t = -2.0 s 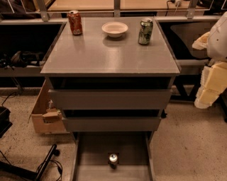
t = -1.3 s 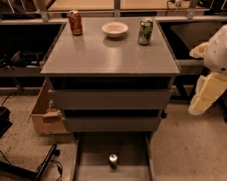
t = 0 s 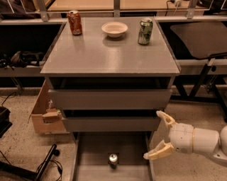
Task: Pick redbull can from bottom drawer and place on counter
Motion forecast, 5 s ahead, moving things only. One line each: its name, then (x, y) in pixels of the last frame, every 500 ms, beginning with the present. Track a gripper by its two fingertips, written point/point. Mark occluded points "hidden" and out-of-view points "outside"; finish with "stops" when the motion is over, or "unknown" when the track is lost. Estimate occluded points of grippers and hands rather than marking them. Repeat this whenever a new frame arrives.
redbull can: (113, 161) (113, 161) (113, 161) (113, 161) (113, 161) (113, 161) (113, 161) (113, 163) (112, 165) (112, 166) (117, 167)
robot gripper: (157, 112)/(144, 157) (156, 119)/(142, 162) (151, 124)/(137, 166) (142, 130)/(129, 167) (134, 134)/(123, 168) (127, 137)/(118, 168) (120, 141)/(112, 171) (115, 149)/(109, 172) (110, 158)/(106, 173) (108, 160)/(107, 170) (113, 160)/(112, 169)

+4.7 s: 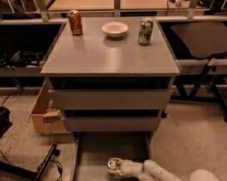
redbull can: (112, 166) (119, 167) (124, 159) (128, 146) (132, 134) (126, 98) (118, 87) (118, 81) (122, 60) (122, 39) (110, 17)
robot gripper: (108, 160)/(107, 170) (115, 160)/(114, 169) (121, 150)/(118, 159) (125, 135)/(121, 145) (130, 120)/(124, 131) (122, 84)/(117, 92) (113, 72)/(109, 80) (112, 66)/(108, 75) (117, 45)/(113, 52) (117, 23)/(112, 29) (104, 2)/(100, 6)

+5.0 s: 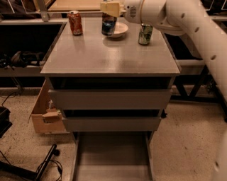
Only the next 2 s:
redbull can: (110, 17) (99, 29) (89, 41) stops
robot gripper: (104, 2)/(100, 6) (93, 16)/(90, 20) (83, 31)/(79, 35) stops

